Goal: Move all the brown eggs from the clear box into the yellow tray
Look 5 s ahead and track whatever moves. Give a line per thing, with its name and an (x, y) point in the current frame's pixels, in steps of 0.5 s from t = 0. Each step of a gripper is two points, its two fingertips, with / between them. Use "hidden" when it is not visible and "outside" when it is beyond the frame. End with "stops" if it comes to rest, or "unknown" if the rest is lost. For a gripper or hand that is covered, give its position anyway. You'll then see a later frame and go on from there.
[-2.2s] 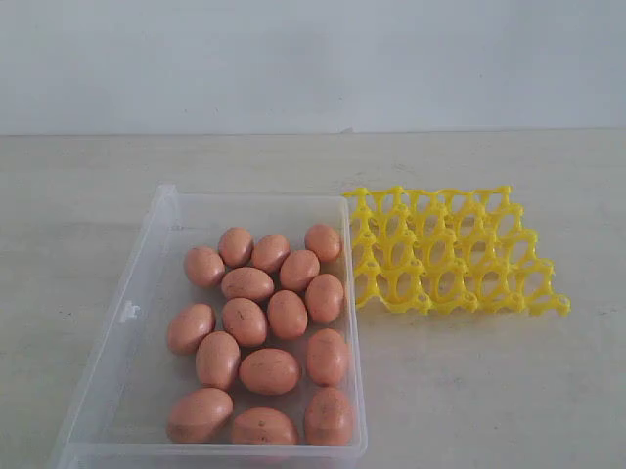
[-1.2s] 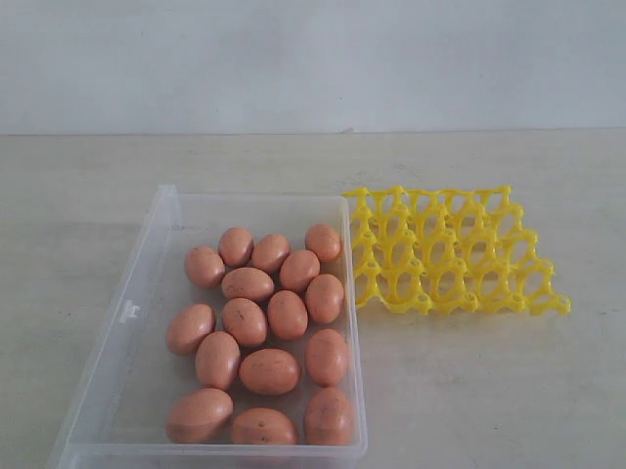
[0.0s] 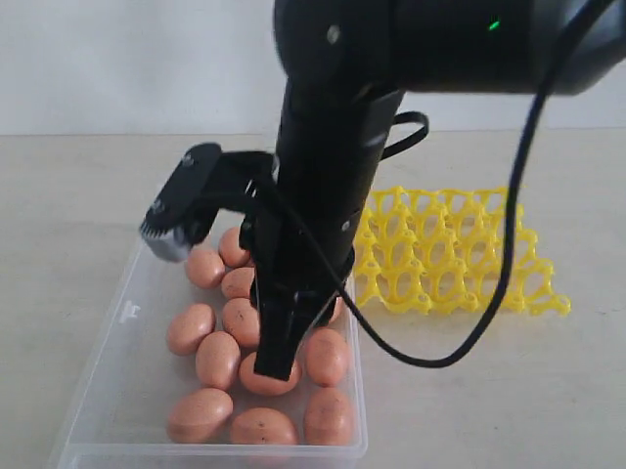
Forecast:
brown egg: (270, 371) (270, 371) (257, 327) (255, 223) (288, 41) hidden (407, 120) (384, 176) (380, 187) (381, 190) (382, 194)
brown egg: (217, 361) (217, 361) (216, 360) (219, 361) (238, 373) (251, 384) (266, 369) (280, 363) stops
brown egg: (191, 328) (191, 328) (190, 329) (191, 331) (201, 332) stops
brown egg: (200, 415) (200, 415) (200, 415) (200, 416) (202, 420) (205, 417) (224, 405) stops
robot's right gripper: (273, 342)/(280, 314) (250, 387)/(262, 328) (251, 411)/(262, 363) (189, 219)/(232, 189) outside outside (384, 117)/(398, 118) (358, 179)/(375, 170) (360, 189)/(380, 177) (359, 193)/(379, 182) (352, 127)/(375, 113)

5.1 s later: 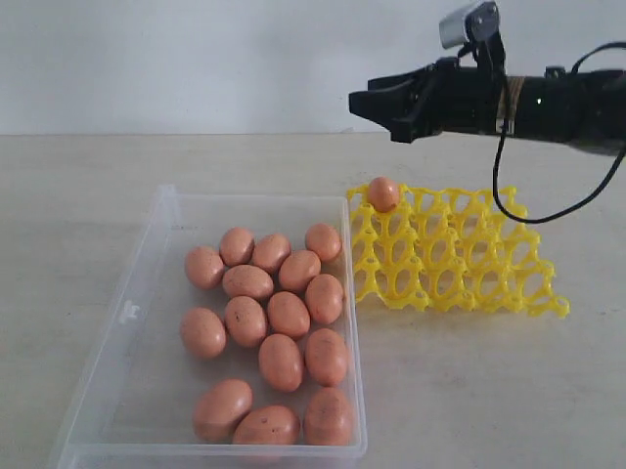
brown egg: (281, 362) (281, 362) (281, 362) (281, 362) (281, 362) (281, 363) (222, 219) hidden hidden hidden hidden
robot's right gripper: (345, 105)/(364, 91) (336, 81)/(336, 80) (257, 301)/(259, 300) (228, 343)/(287, 317) (243, 367)/(298, 339) (245, 378)/(293, 354) (205, 305)/(253, 289) (291, 168)/(342, 150) outside outside outside

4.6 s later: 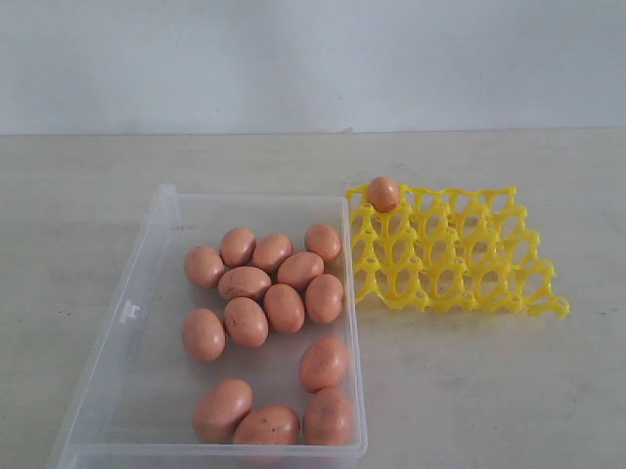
brown egg: hidden hidden hidden (533, 77) (495, 114) (447, 161) (428, 176) (428, 176) (425, 182) (422, 190) (422, 191)
robot's right gripper: outside outside outside (550, 53)/(568, 53) (413, 147)/(427, 140) (409, 186)/(429, 172) (414, 183)/(435, 168) (411, 181)/(431, 168) (409, 184)/(432, 168) (415, 164)/(435, 151) outside

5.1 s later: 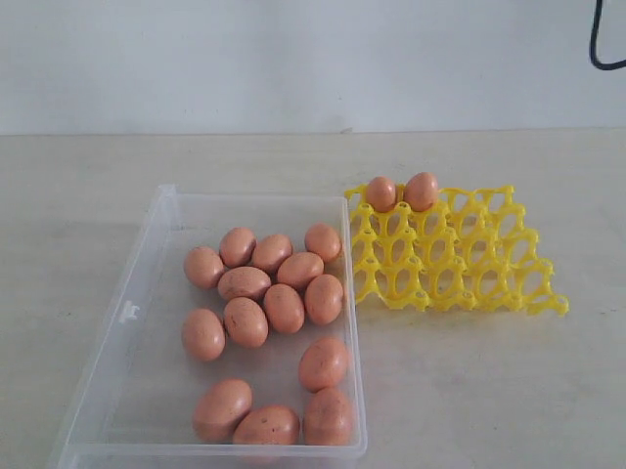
brown egg: (245, 284) (245, 284) (245, 284) hidden (247, 284) (254, 284) hidden (612, 29) (556, 99) (478, 176) (472, 174)
brown egg: (284, 308) (284, 308) (284, 308) (284, 308) hidden (301, 312) (287, 299) (273, 294) stops
brown egg: (204, 267) (204, 267) (204, 267) (204, 267) (205, 268) (207, 271) (207, 270) (226, 277) (230, 279) (228, 291) (235, 297)
brown egg: (272, 253) (272, 253) (272, 253) hidden (272, 253) (272, 253) hidden (285, 252) stops
brown egg: (300, 271) (300, 271) (300, 271) (300, 271) hidden hidden (313, 268) (311, 272) stops
brown egg: (246, 322) (246, 322) (246, 322) (246, 322) (241, 324) (229, 328) (225, 329) (239, 329) (250, 324) (245, 329) (240, 347)
brown egg: (203, 334) (203, 334) (203, 334) (203, 334) (199, 340) (187, 354) (180, 361) (176, 340) (176, 331) (175, 343) (172, 350)
brown egg: (324, 364) (324, 364) (324, 364) (324, 364) (327, 364) (335, 364) stops
brown egg: (223, 409) (223, 409) (223, 409) (223, 409) (226, 409) (234, 409) (241, 411) stops
brown egg: (266, 432) (266, 432) (266, 432) (266, 432) (270, 431) (280, 430) (286, 430) stops
brown egg: (329, 420) (329, 420) (329, 420) (329, 420) (333, 420) (342, 419) stops
clear plastic box: (230, 330) (230, 330) (230, 330) (230, 330) (233, 330) (242, 331) stops
robot's right gripper: outside (265, 2)/(266, 1) (184, 222)/(184, 222) (272, 356)/(303, 323) (239, 295)/(282, 256) (255, 319)/(299, 285) (258, 319)/(291, 293) (411, 72)/(458, 70) (537, 78)/(554, 83) (457, 168)/(472, 161) (449, 171)/(469, 157)

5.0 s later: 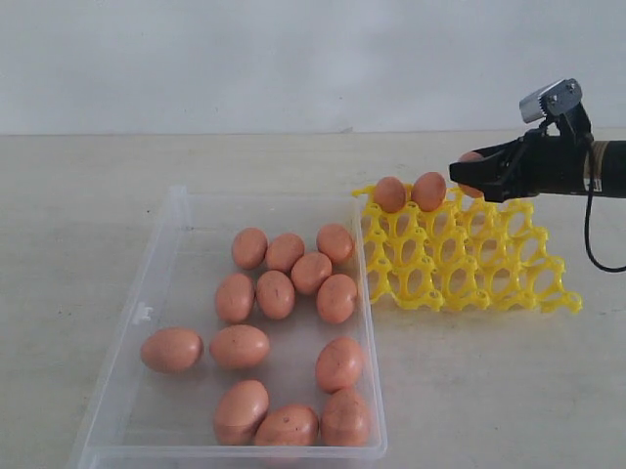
brown egg: (472, 174) (469, 181) (466, 187) (464, 192) stops
brown egg: (276, 295) (276, 295) (276, 295) (276, 295) (276, 295) (276, 295) (276, 295) (279, 295) (286, 295) (267, 276) (352, 89)
brown egg: (235, 297) (235, 297) (235, 297) (235, 297) (235, 297) (235, 297) (235, 297) (231, 298) (223, 301) (216, 302) (223, 284)
brown egg: (248, 248) (248, 248) (248, 248) (248, 248) (248, 248) (248, 248) (248, 248) (248, 248) (248, 248) hidden (228, 246)
brown egg: (285, 252) (285, 252) (285, 252) (285, 252) (285, 252) (285, 252) (285, 252) (285, 252) hidden hidden (272, 236)
brown egg: (240, 347) (241, 351) (242, 356) (243, 360) stops
robot's right gripper: (449, 171)/(469, 157) (446, 171)/(468, 158) (443, 174)/(464, 161) (440, 175)/(467, 158) (470, 30)/(479, 29) (273, 74)/(273, 74) (279, 197)/(279, 197) (257, 288)/(292, 255) (254, 312)/(296, 284) (233, 290)/(268, 268) (311, 101)/(350, 98)

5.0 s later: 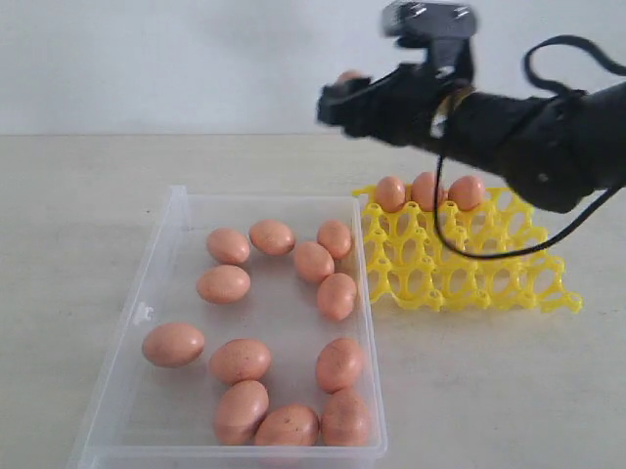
brown egg: (352, 89) (580, 75) (530, 133) (502, 164) (504, 170) (504, 169) (504, 169) (500, 188) stops
brown egg: (223, 284) (243, 297) (296, 316) (303, 320) (301, 325) (305, 320) stops
brown egg: (228, 246) (231, 245) (242, 236) stops
brown egg: (272, 236) (283, 239) (286, 240) (288, 243) stops
robot's right gripper: (311, 101)/(350, 98) outside (493, 141)/(507, 141) (481, 167)/(501, 160) (480, 171)/(501, 163) (479, 169)/(501, 162) (479, 169)/(501, 162) (475, 170)/(504, 161) (455, 75)/(460, 75) (342, 132)/(342, 132) (409, 118)/(409, 118)

